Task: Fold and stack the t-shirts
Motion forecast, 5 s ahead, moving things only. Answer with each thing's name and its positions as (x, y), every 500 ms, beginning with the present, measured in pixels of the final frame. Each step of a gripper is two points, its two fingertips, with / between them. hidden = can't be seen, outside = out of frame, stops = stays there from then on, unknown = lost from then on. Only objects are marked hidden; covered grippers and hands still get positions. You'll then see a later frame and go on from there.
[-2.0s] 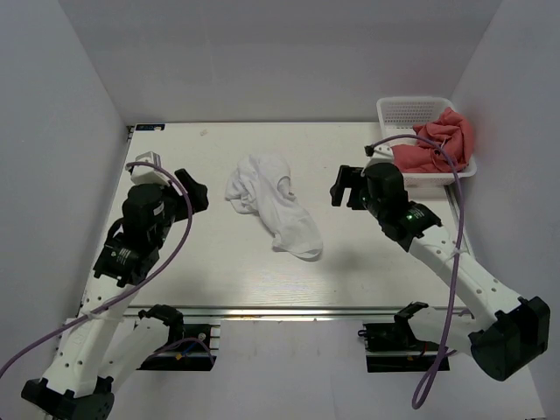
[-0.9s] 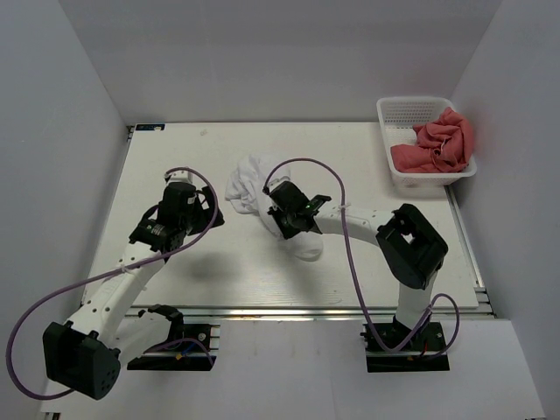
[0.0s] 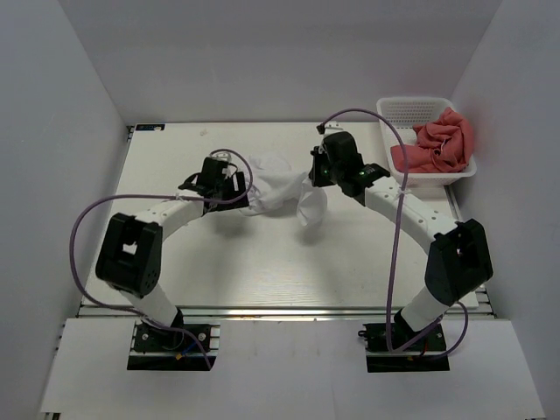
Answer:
white t-shirt: (280, 188) (283, 186) (287, 179) (276, 169) (281, 202) (275, 212) (270, 219) stops
robot's left gripper: (225, 206)/(248, 203) (244, 199)/(247, 199) (230, 168)/(230, 168) (166, 137)/(166, 137) (169, 147)/(169, 147) (188, 190)/(213, 181) (230, 201)/(256, 201) (282, 250)/(298, 260) (278, 266)/(284, 271) (279, 261)/(286, 265) (285, 259)/(285, 259)
robot's right gripper: (311, 175)/(311, 175) (314, 169)/(314, 169) (335, 152)/(335, 152) (396, 128)/(396, 128) (390, 136)/(390, 136) (335, 168)/(354, 165) (346, 177)/(373, 179) (353, 186)/(379, 193) stops

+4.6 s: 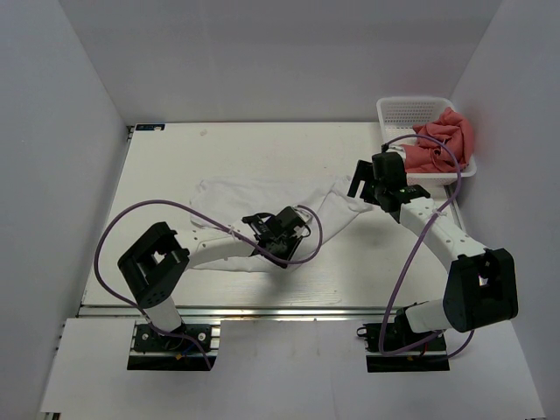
white t-shirt: (268, 222) (268, 222) (268, 222) (270, 221) (271, 217) (279, 192) (271, 192) (215, 245) (200, 273) (230, 270) (231, 269)
robot's left gripper: (280, 259)/(287, 264) (285, 257)/(285, 257) (269, 195)/(269, 195) (233, 168)/(233, 168) (227, 145)/(227, 145) (188, 98)/(188, 98) (104, 110)/(104, 110) (92, 137)/(92, 137) (211, 125)/(211, 125) (276, 164)/(276, 164) (271, 166)/(297, 173)
robot's right gripper: (353, 189)/(379, 196) (353, 190)/(379, 196) (361, 198)/(387, 204) (362, 200)/(375, 201) (369, 182)/(369, 182) (389, 136)/(389, 136) (458, 111)/(458, 111) (537, 122)/(537, 122) (390, 124)/(390, 124) (362, 159)/(365, 159) (340, 180)/(363, 177)

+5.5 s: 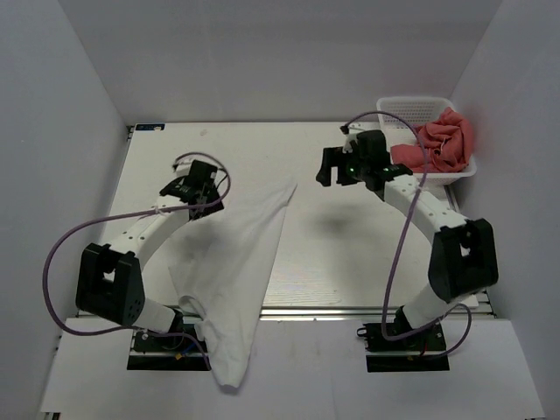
white t-shirt: (230, 268) (230, 268) (230, 268) (230, 268) (230, 268) (232, 260) (245, 196) (262, 149) (292, 183) (277, 239) (275, 244)
robot's left gripper: (185, 218)/(212, 209) (178, 249)/(197, 238) (188, 240)/(189, 239) (186, 230)/(186, 230) (188, 228)/(188, 228) (188, 221)/(188, 221) (153, 162)/(153, 162) (118, 117)/(118, 117) (62, 141)/(62, 141) (109, 142)/(109, 142) (193, 149)/(193, 149)
robot's right gripper: (317, 178)/(340, 175) (296, 179)/(318, 175) (296, 179)/(318, 175) (286, 177)/(308, 173) (284, 181)/(302, 179) (295, 180)/(295, 180) (327, 111)/(327, 111) (389, 77)/(389, 77) (495, 115)/(495, 115) (426, 124)/(426, 124) (354, 143)/(354, 143)

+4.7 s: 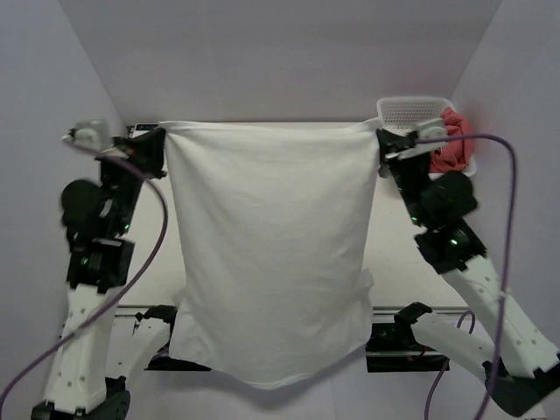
white t-shirt: (271, 252) (278, 238) (282, 227) (282, 217) (282, 212) (282, 211) (278, 214) (276, 221) stops
robot's left gripper: (162, 127)/(162, 127) (203, 151)/(203, 151) (218, 130)/(218, 130) (200, 134)/(222, 127) (216, 184)/(239, 177) (210, 240)/(234, 231) (203, 197)/(226, 187) (232, 142)/(252, 139) (231, 138)/(251, 134) (196, 153)/(221, 146) (202, 206)/(226, 198)
robot's right gripper: (378, 128)/(378, 128) (347, 141)/(347, 141) (336, 120)/(336, 120) (326, 123)/(350, 121) (326, 157)/(351, 155) (312, 180)/(335, 178) (325, 208)/(348, 211) (296, 268)/(317, 262) (291, 248)/(315, 242) (319, 206)/(346, 206) (337, 206)/(363, 209)

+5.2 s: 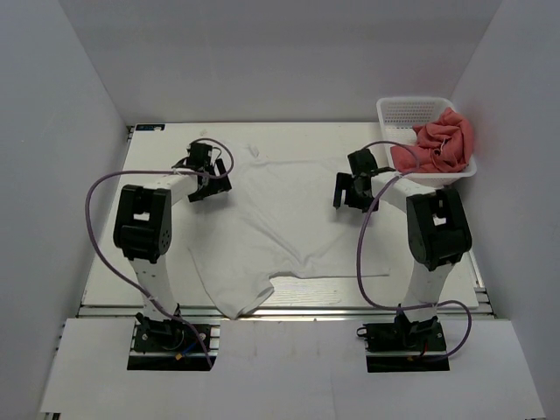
white t-shirt: (277, 222) (275, 190) (273, 188) (273, 188) (273, 188) (273, 189) (274, 191) (276, 193) (278, 190) (280, 177) (280, 172)
robot's left gripper: (203, 198)/(226, 190) (203, 162)/(225, 155) (194, 183)/(219, 175) (195, 271)/(221, 260) (211, 263)/(216, 261) (215, 263)/(215, 263) (215, 265)/(215, 265) (212, 267)/(212, 267) (219, 220)/(219, 220) (210, 176)/(210, 176) (211, 162)/(211, 162)
robot's right gripper: (338, 207)/(363, 211) (331, 177)/(354, 180) (334, 170)/(358, 173) (348, 196)/(372, 205) (353, 202)/(376, 213) (356, 226)/(379, 238) (364, 231)/(366, 232) (369, 238)/(369, 238) (365, 217)/(365, 217) (364, 193)/(364, 193) (364, 177)/(364, 177)

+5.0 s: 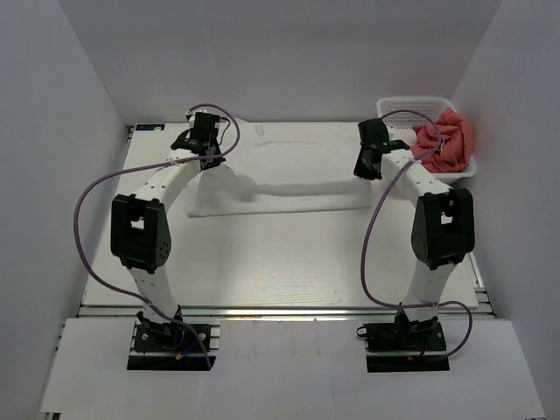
white t-shirt: (280, 172) (279, 171) (278, 170) (278, 174) (274, 194) (266, 229) stops
robot's left gripper: (211, 162)/(211, 162) (207, 151)/(214, 149) (194, 161)/(218, 153) (210, 200)/(232, 192) (199, 231)/(223, 221) (190, 234)/(214, 222) (212, 235)/(236, 226) (214, 234)/(238, 226) (208, 240)/(232, 231) (208, 223)/(233, 215) (206, 216)/(231, 209)
robot's right gripper: (364, 177)/(364, 177) (355, 163)/(370, 167) (340, 158)/(365, 162) (334, 193)/(357, 197) (336, 224)/(359, 229) (334, 243)/(357, 247) (331, 237)/(354, 243) (327, 220)/(350, 227) (314, 176)/(334, 185) (327, 199)/(349, 208) (331, 208)/(354, 215)

